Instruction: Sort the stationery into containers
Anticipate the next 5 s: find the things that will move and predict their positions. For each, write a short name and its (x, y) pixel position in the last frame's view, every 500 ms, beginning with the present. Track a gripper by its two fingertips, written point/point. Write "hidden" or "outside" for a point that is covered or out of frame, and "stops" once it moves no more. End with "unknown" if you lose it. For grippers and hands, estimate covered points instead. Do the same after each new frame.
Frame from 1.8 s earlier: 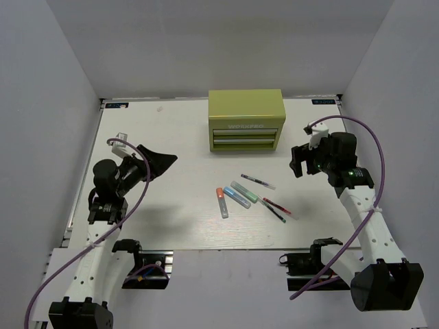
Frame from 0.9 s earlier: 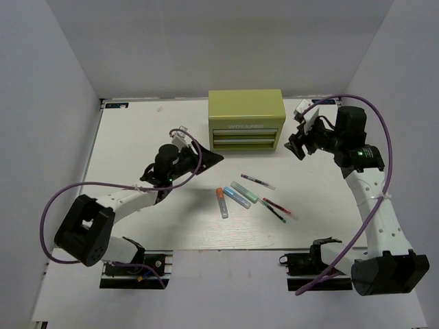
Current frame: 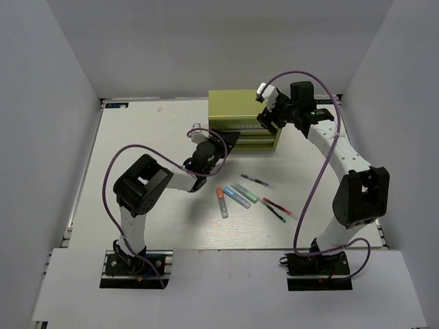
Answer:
robot's left gripper: (234, 140)/(239, 133) (234, 138)/(237, 131) (236, 136)/(238, 129) (237, 133)/(238, 128) (238, 129)/(238, 128) (237, 132)/(237, 131) (238, 143)/(238, 141) (235, 158)/(237, 152) (233, 159)/(235, 150) (220, 169)/(225, 160) (198, 190)/(209, 183)
robot's right gripper: (262, 125)/(272, 109) (260, 121)/(267, 107) (260, 121)/(267, 108) (260, 121)/(267, 108) (261, 120)/(266, 109) (261, 120)/(266, 110) (262, 120)/(267, 110) (260, 125)/(269, 108) (264, 133)/(272, 116) (268, 169)/(274, 152) (254, 193)/(257, 184)

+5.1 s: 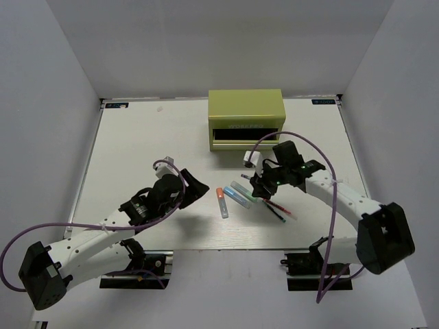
green highlighter: (244, 192) (244, 192) (244, 191) (240, 169) (244, 148) (247, 141) hidden hidden hidden hidden hidden
orange highlighter: (222, 203) (222, 203) (222, 203) (222, 203) (222, 203) (222, 203) (222, 203) (222, 203) (221, 202) (221, 196) (240, 166)
robot's left gripper: (195, 195)/(208, 187) (192, 200)/(205, 192) (196, 202)/(210, 195) (199, 204)/(213, 197) (201, 203)/(217, 197) (205, 203)/(220, 197) (205, 204)/(221, 198) (210, 203)/(226, 198) (216, 205)/(225, 204) (216, 208)/(222, 207) (236, 167)/(242, 169)
robot's right gripper: (252, 194)/(255, 185) (244, 195)/(250, 184) (243, 195)/(248, 187) (240, 187)/(242, 183) (245, 151)/(247, 145) (252, 138)/(253, 132) (249, 141)/(252, 129) (255, 135)/(256, 133) (264, 149)/(265, 147) (266, 162)/(274, 152) (272, 165)/(275, 162)

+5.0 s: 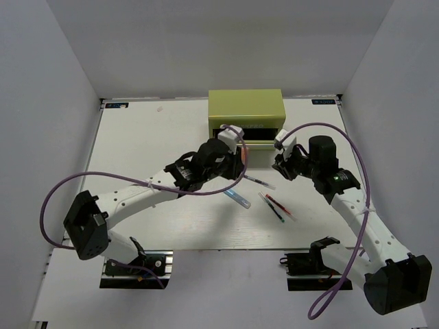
blue highlighter: (237, 197) (237, 197) (237, 197) (237, 197) (237, 197) (237, 197) (237, 197) (237, 197) (237, 199) (238, 197) (234, 174)
robot's left gripper: (238, 164)/(244, 167) (241, 125)/(246, 130) (239, 121)/(243, 125) (236, 120)/(245, 128) (217, 112)/(240, 123) (184, 179)/(204, 176) (175, 192)/(192, 184) (176, 194)/(193, 186) (175, 197)/(192, 189) (176, 196)/(194, 188) (178, 194)/(196, 186)
robot's right gripper: (273, 165)/(275, 162) (275, 167)/(278, 163) (276, 170)/(280, 165) (275, 171)/(281, 164) (266, 184)/(271, 175) (246, 200)/(253, 184) (236, 202)/(243, 189) (235, 202)/(240, 192) (236, 201)/(238, 197) (240, 201)/(241, 196) (234, 179)/(236, 174)

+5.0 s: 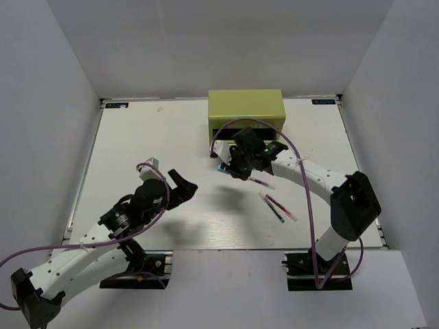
blue highlighter: (233, 172) (240, 144) (246, 136) hidden hidden hidden hidden hidden hidden hidden hidden
robot's left gripper: (178, 194)/(196, 186) (179, 194)/(197, 186) (180, 192)/(197, 185) (180, 192)/(197, 184) (180, 191)/(198, 184) (186, 191)/(202, 183) (195, 189)/(211, 182) (206, 185)/(216, 180) (229, 168)/(237, 163) (237, 152)/(244, 144) (233, 147)/(237, 140)
robot's right gripper: (233, 176)/(235, 170) (239, 147)/(241, 141) (245, 131)/(247, 125) (247, 133)/(249, 124) (243, 139)/(243, 139) (243, 159)/(243, 159) (248, 139)/(248, 139) (248, 136)/(248, 136) (253, 143)/(266, 125) (269, 143)/(287, 128) (276, 142)/(294, 129)

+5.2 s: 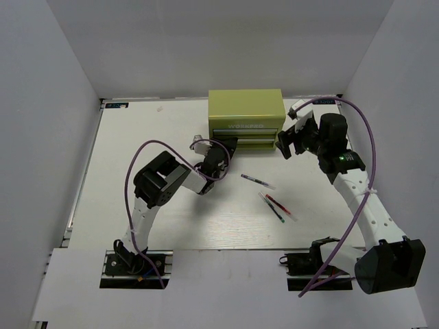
dark purple pen: (258, 182) (258, 182) (258, 182) (258, 182) (258, 182) (258, 182) (258, 182) (258, 182) (257, 181) (254, 158) (253, 144)
robot's left gripper: (232, 146)/(236, 138) (235, 140)/(237, 135) (236, 139)/(236, 136) (236, 149)/(236, 146) (229, 161)/(232, 151) (227, 167)/(233, 155) (205, 194)/(218, 183) (191, 207)/(203, 193) (195, 219)/(205, 204) (201, 211)/(214, 197) (202, 208)/(216, 196)
robot's right gripper: (276, 142)/(294, 129) (277, 142)/(295, 129) (275, 144)/(292, 131) (272, 137)/(288, 123) (269, 152)/(281, 137) (273, 192)/(276, 182) (269, 193)/(274, 181) (266, 186)/(269, 179) (266, 186)/(267, 184) (258, 147)/(258, 145) (257, 146)/(259, 140)

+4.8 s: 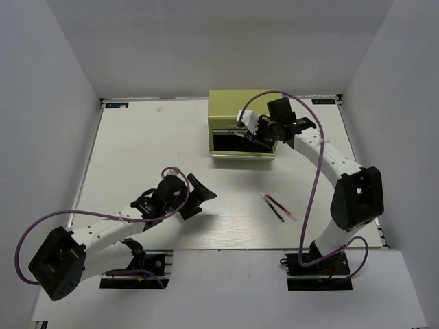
dark purple pen: (251, 139) (256, 149) (255, 149) (255, 149) (255, 149) (255, 149) (255, 149) hidden hidden hidden hidden
red pen: (281, 207) (281, 207) (281, 207) (281, 207) (279, 206) (268, 168) (254, 139) hidden hidden hidden hidden
green pen: (272, 208) (272, 208) (272, 208) (272, 208) (265, 215) stops
robot's left gripper: (202, 208)/(215, 196) (203, 208)/(217, 196) (210, 206)/(224, 195) (220, 196)/(235, 186) (224, 197)/(239, 190) (231, 197)/(239, 192) (239, 192)/(249, 192) (247, 190)/(255, 197) (268, 201)/(272, 212) (268, 212)/(270, 223) (267, 212)/(267, 213)
robot's right gripper: (256, 141)/(257, 139) (257, 145)/(259, 140) (275, 205)/(277, 200) (279, 207)/(283, 200) (278, 206)/(278, 206) (268, 155)/(268, 155) (252, 138)/(252, 138) (250, 141)/(252, 135) (286, 147)/(289, 144) (296, 158)/(301, 155) (295, 165)/(300, 162)

